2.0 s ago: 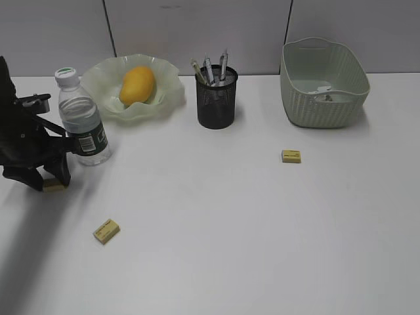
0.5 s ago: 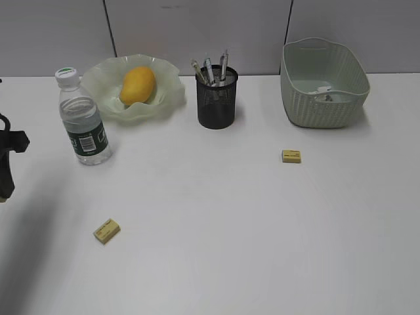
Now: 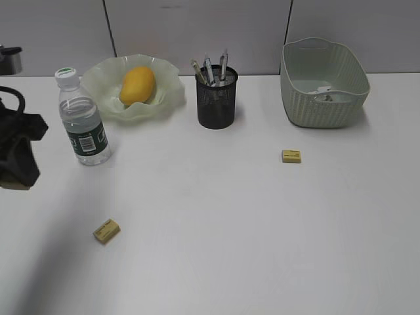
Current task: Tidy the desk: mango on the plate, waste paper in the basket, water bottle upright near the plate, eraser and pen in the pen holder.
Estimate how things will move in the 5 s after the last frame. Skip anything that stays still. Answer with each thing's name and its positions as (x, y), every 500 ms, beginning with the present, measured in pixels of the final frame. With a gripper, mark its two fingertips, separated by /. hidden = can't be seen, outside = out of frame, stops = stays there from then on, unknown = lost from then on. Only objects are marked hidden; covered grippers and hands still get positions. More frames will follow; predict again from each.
yellow eraser: (15, 184) (112, 88) (170, 22) hidden hidden hidden hidden hidden hidden hidden hidden
robot's left gripper: (7, 177)/(30, 177) (107, 84)/(126, 84) (165, 18)/(182, 17) (186, 25)/(202, 24) (202, 39)/(218, 39) (210, 59)/(224, 59) (211, 74)/(224, 75) (213, 73)/(226, 73) (211, 71)/(229, 73) (209, 68)/(230, 71) (193, 32)/(216, 36)

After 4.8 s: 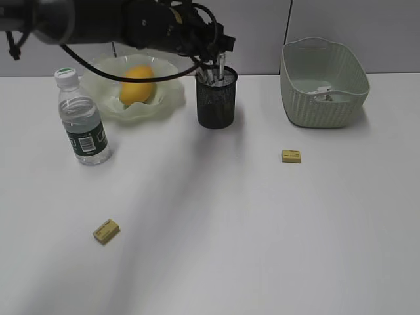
robot's left gripper: (202, 41)/(224, 45) (160, 28)/(187, 31) (82, 23)/(113, 25) outside outside outside stops

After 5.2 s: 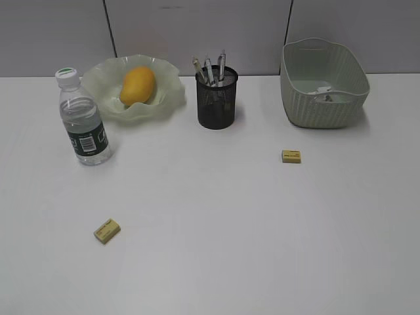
robot's right gripper: outside outside (367, 55)/(407, 63) (303, 97)/(336, 101) (287, 121)/(318, 122) (284, 134)/(315, 135) (276, 143)/(306, 145) (275, 150)/(305, 151) (276, 151)/(304, 153) stops

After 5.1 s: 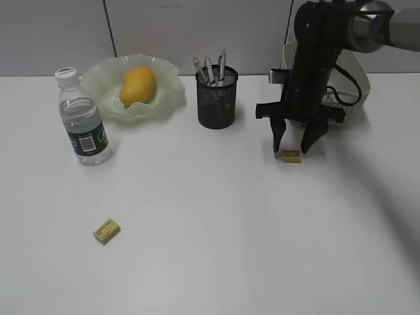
yellow eraser: (291, 156) (291, 156) (291, 156) (291, 156) (291, 156) (291, 156) (289, 157) (282, 153) (280, 131) (263, 54) (247, 39)
robot's right gripper: (275, 147)/(300, 149) (263, 132)/(287, 130) (269, 149)/(293, 146) (274, 150)/(299, 146) (275, 150)/(299, 146) (275, 156)/(299, 151) (277, 159)/(295, 155) (275, 158)/(291, 156) (268, 126)/(286, 125) (251, 50)/(269, 50) (236, 37)/(252, 38)

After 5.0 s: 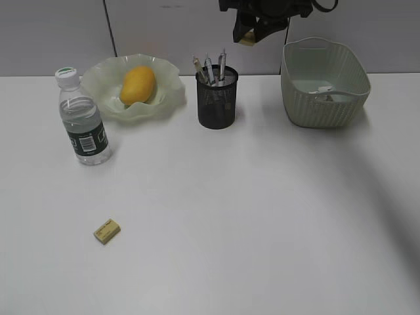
yellow eraser: (247, 39) (235, 46) (224, 61) (221, 70) hidden (222, 105) stops
robot's right gripper: (236, 37)/(252, 38) (224, 45)/(240, 46) (216, 64)/(230, 63) (213, 69)/(227, 68) (209, 70)/(232, 67) (213, 60)/(237, 57) outside outside outside outside outside

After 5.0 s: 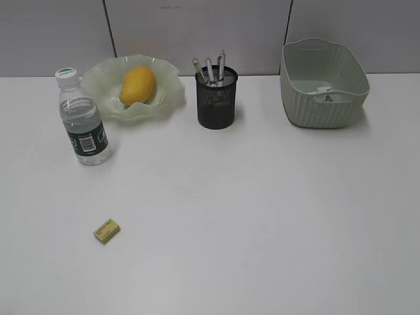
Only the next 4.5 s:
robot's left gripper: outside outside outside outside outside outside outside (16, 217)/(42, 232) (78, 218)/(99, 232) (96, 222)/(112, 235)

